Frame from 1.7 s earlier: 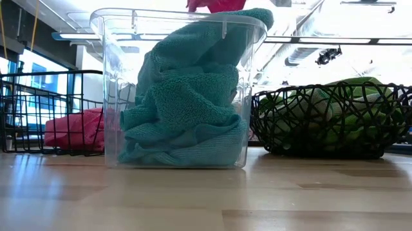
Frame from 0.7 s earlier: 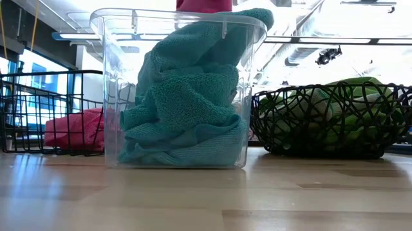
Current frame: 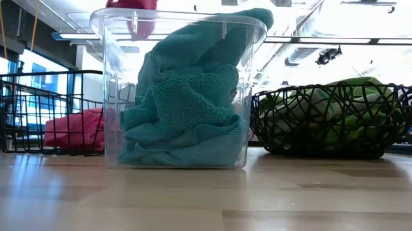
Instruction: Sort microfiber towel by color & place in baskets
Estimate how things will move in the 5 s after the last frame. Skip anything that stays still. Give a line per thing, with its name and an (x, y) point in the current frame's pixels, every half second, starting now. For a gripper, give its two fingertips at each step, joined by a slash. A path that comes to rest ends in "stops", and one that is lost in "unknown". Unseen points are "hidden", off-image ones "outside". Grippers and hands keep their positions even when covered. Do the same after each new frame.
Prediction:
pink microfiber towel: (134, 6) (101, 31) (92, 66) (90, 103) (84, 118) (80, 123) (76, 128) (76, 129) (77, 124) stops
robot's left gripper: outside outside (123, 47)/(123, 47) (110, 88)/(110, 88) (100, 122)/(100, 122) (95, 144)/(95, 144) (98, 145)/(91, 144) (105, 140)/(93, 139) (100, 120)/(87, 115) (124, 68)/(116, 62) outside
robot's right gripper: outside outside outside outside outside outside outside/(250, 0) outside/(250, 0) outside/(250, 0) outside outside

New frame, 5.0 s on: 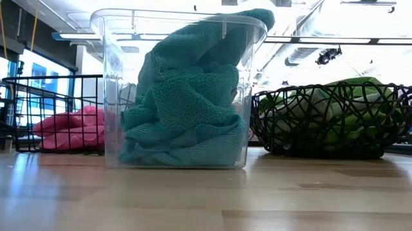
robot's left gripper: outside outside outside (118, 17)/(118, 17) (118, 38)/(118, 38) (118, 49)/(118, 49) (118, 50)/(118, 50) (118, 52)/(118, 52) (118, 53)/(118, 52) (118, 52)/(118, 52) (113, 51)/(113, 51)
robot's right gripper: outside outside outside outside outside (323, 5)/(323, 5) (338, 11)/(338, 11) (333, 18)/(333, 18) (331, 55)/(331, 55) stops

